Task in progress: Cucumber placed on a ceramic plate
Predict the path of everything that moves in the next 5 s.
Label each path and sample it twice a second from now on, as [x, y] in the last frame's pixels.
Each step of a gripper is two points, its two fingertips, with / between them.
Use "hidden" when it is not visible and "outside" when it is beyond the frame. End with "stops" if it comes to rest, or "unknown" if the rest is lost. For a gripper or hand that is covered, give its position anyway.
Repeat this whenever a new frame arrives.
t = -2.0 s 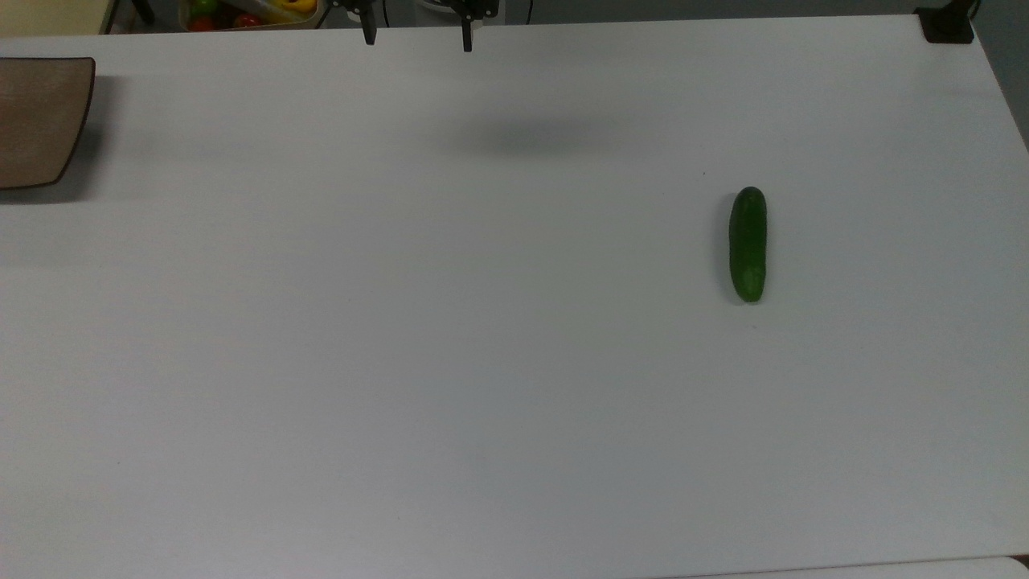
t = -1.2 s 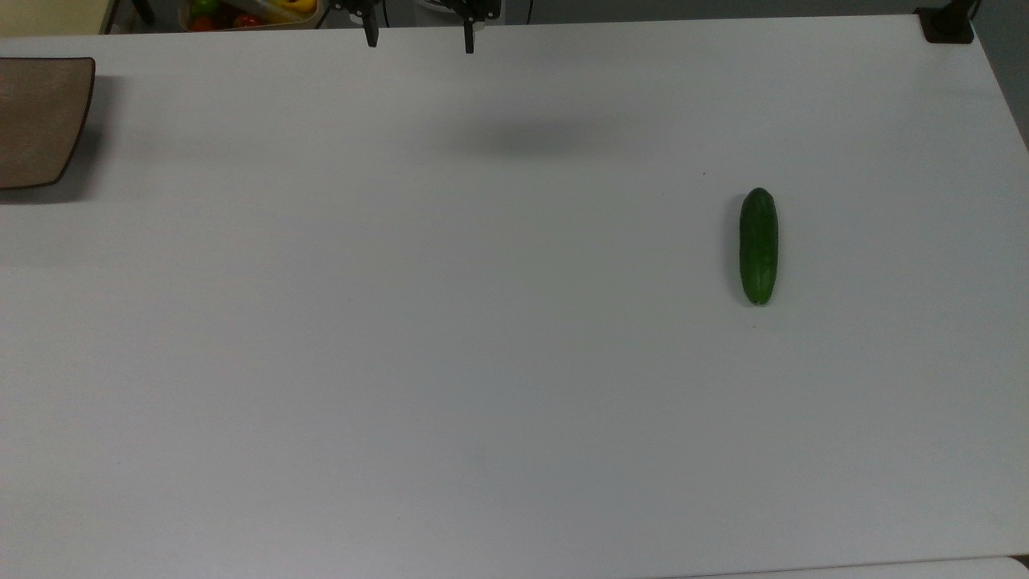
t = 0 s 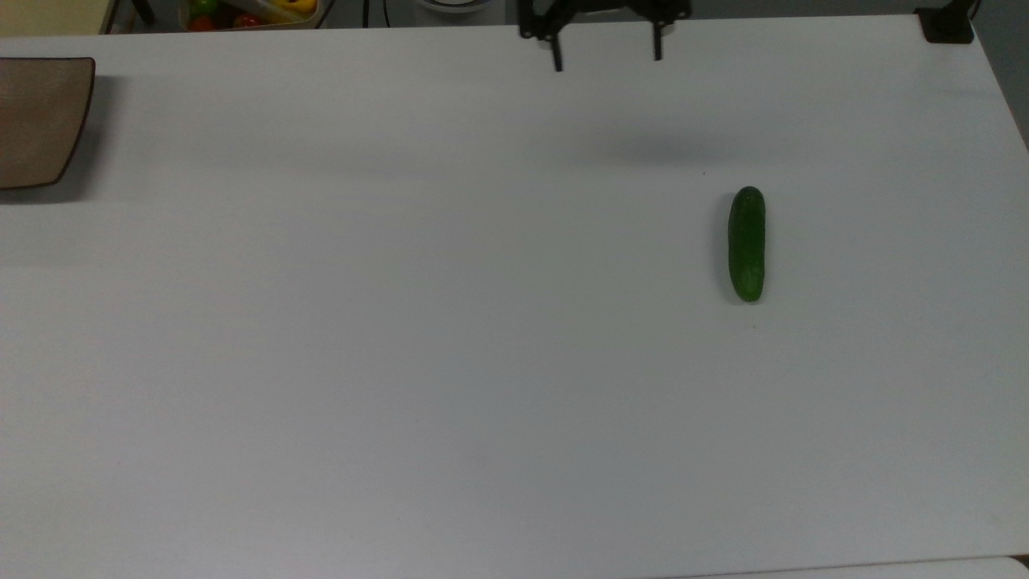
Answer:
green cucumber: [746, 244] [752, 244] [754, 246] [749, 244] [749, 244] [752, 244] [750, 245] [756, 249] [746, 244] [642, 249] [506, 229]
black two-finger gripper: [559, 69]/[658, 60] [674, 115]/[771, 109] [724, 147]/[814, 143] [741, 194]/[826, 194] [732, 218]/[811, 221] [723, 234]/[797, 237] [728, 245]/[778, 246] [735, 248]/[775, 248] [722, 236]/[767, 238] [618, 239]/[664, 246] [485, 215]/[531, 222]

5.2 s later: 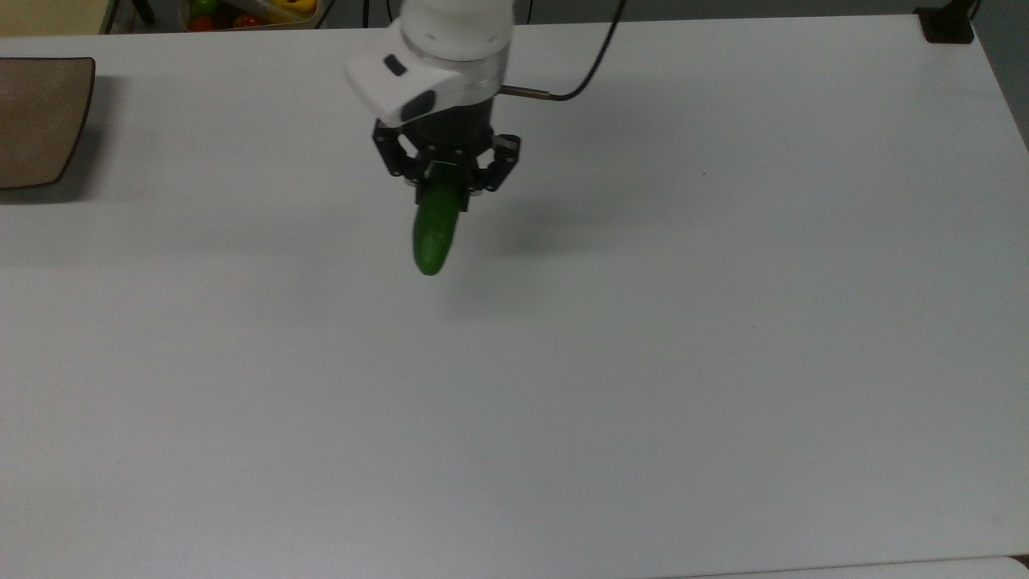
green cucumber: [437, 219] [333, 206] [236, 182] [143, 149] [75, 112] [39, 84] [17, 99] [7, 132] [22, 141] [23, 120] [5, 135]
black two-finger gripper: [418, 203]/[465, 211] [315, 187]/[362, 197] [221, 162]/[268, 174] [127, 127]/[174, 141] [59, 88]/[106, 103] [24, 61]/[70, 76] [8, 78]/[49, 95] [0, 109]/[37, 129] [0, 97]/[48, 115] [0, 102]/[67, 120] [11, 98]/[88, 113]

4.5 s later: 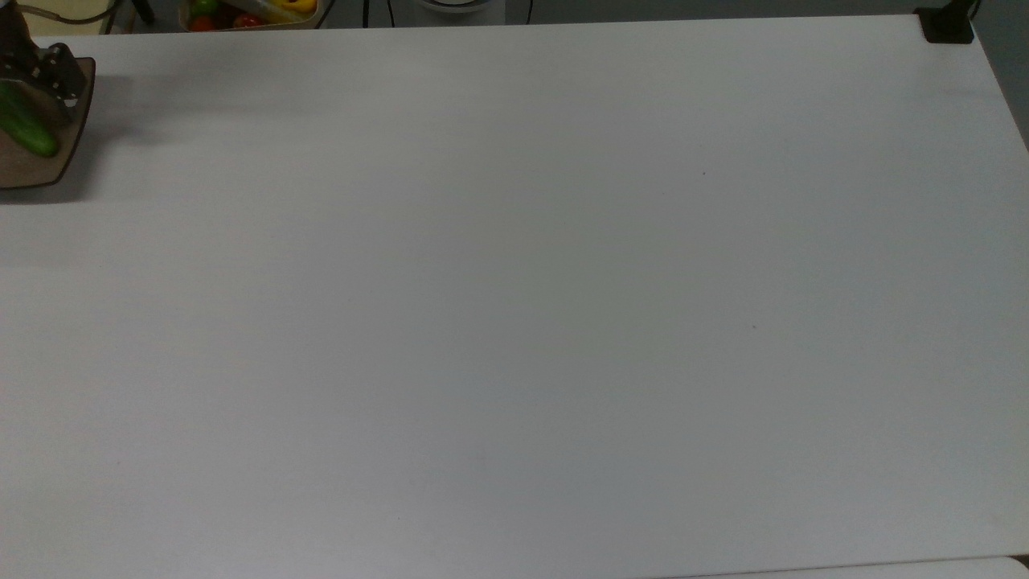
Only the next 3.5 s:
green cucumber: [23, 117] [5, 135] [5, 135] [10, 131] stops
black two-finger gripper: [0, 103]/[69, 121] [11, 98]/[88, 113] outside outside [375, 35]/[469, 31] [380, 62]/[474, 60] [378, 82]/[471, 83] [367, 82]/[461, 85]

